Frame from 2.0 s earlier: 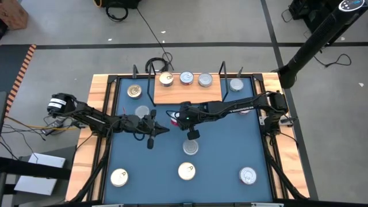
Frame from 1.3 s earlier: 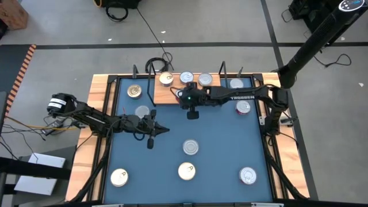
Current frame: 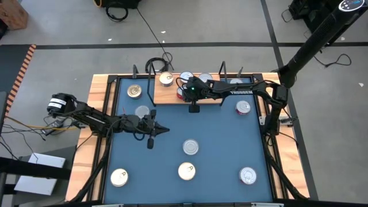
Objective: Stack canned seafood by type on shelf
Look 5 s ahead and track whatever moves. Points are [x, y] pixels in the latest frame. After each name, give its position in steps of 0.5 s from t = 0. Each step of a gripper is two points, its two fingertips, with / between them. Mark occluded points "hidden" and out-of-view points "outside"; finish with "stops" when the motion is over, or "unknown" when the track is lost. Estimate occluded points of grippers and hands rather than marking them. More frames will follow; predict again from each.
robot's left gripper: [169, 131]/[169, 131] [169, 131]/[169, 131] [169, 131]/[169, 131] [169, 130]/[169, 131] [174, 129]/[174, 129] [180, 112]/[180, 112] [185, 98]/[185, 98] [188, 94]/[188, 94] [190, 95]/[190, 95] [181, 110]/[181, 110] [162, 119]/[162, 119]
robot's right gripper: [185, 96]/[185, 96] [185, 96]/[185, 94] [185, 95]/[185, 91] [183, 97]/[183, 97] [185, 109]/[185, 109] [202, 119]/[202, 119] [205, 124]/[205, 123] [206, 126]/[206, 126] [206, 126]/[206, 126] [204, 126]/[204, 126] [203, 123]/[203, 123]

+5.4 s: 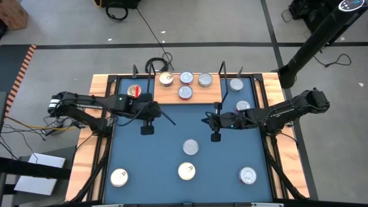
robot's left gripper: [156, 115]/[156, 115] [144, 111]/[144, 111] [135, 104]/[135, 104] [131, 98]/[131, 98] [133, 97]/[133, 97] [133, 95]/[133, 96] [136, 90]/[136, 93] [135, 90]/[135, 92] [137, 89]/[137, 90] [134, 88]/[134, 88] [130, 82]/[130, 82]

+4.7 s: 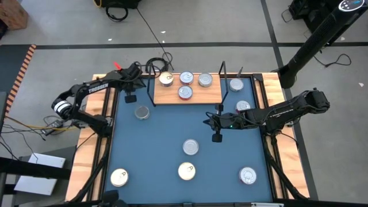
gold pull-tab can: hidden hidden hidden [139, 64] [159, 72] hidden hidden hidden hidden hidden hidden
robot's left gripper: [132, 87]/[132, 87] [127, 79]/[127, 79] [129, 74]/[129, 74] [139, 72]/[139, 72] [157, 79]/[157, 79] [165, 92]/[165, 92] [165, 97]/[165, 97] [166, 96]/[166, 96] [167, 97]/[167, 97] [166, 96]/[166, 97] [171, 93]/[172, 97]

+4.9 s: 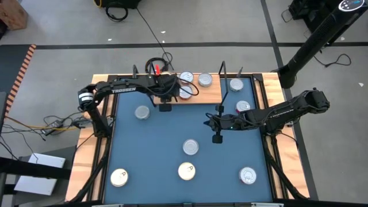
robot's left gripper: [170, 93]/[170, 97] [178, 93]/[179, 97] [177, 101]/[178, 105] [176, 104]/[176, 108] [175, 104]/[176, 109] [176, 110]/[176, 111] stops
robot's right gripper: [204, 123]/[204, 123] [209, 118]/[209, 118] [222, 104]/[222, 104] [233, 102]/[234, 101] [239, 94]/[239, 94] [238, 94]/[238, 94] [237, 92]/[238, 92] [235, 90]/[239, 89] [238, 91]/[238, 91] [240, 98]/[241, 98] [237, 93]/[238, 93]

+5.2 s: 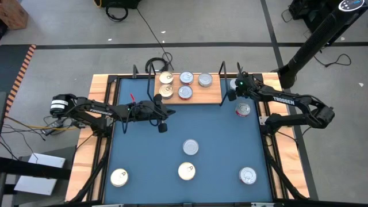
silver can: [236, 85] [236, 85] [240, 90] [237, 101] [234, 112] [231, 123] [225, 129] [225, 128] [225, 127] [218, 128] [205, 133]
red can with silver lid: [243, 110] [243, 110] [243, 110] [242, 119] [241, 128] [240, 135] [241, 136] hidden hidden [241, 136] [241, 136]
robot's right gripper: [236, 89]/[237, 89] [237, 87]/[237, 87] [241, 94]/[242, 94] [241, 104]/[241, 104] [237, 115]/[238, 115] [233, 128]/[234, 127] [222, 132]/[223, 130] [222, 137]/[223, 132] [222, 135]/[222, 132] [219, 133]/[219, 133] [206, 136]/[206, 136]

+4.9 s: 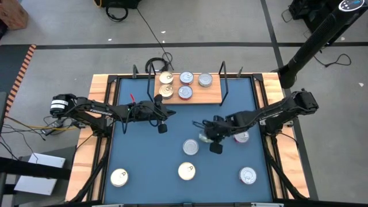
silver can: [206, 136] [200, 121] [202, 98] [207, 97] [207, 97] stops
robot's right gripper: [208, 138]/[208, 138] [202, 124]/[202, 124] [203, 101]/[203, 100] [205, 96]/[205, 96] [207, 98]/[207, 98] [204, 96]/[204, 96] [203, 93]/[204, 92] [211, 110]/[212, 109] [228, 133]/[230, 130] [233, 138]/[236, 134] [233, 137]/[236, 134]

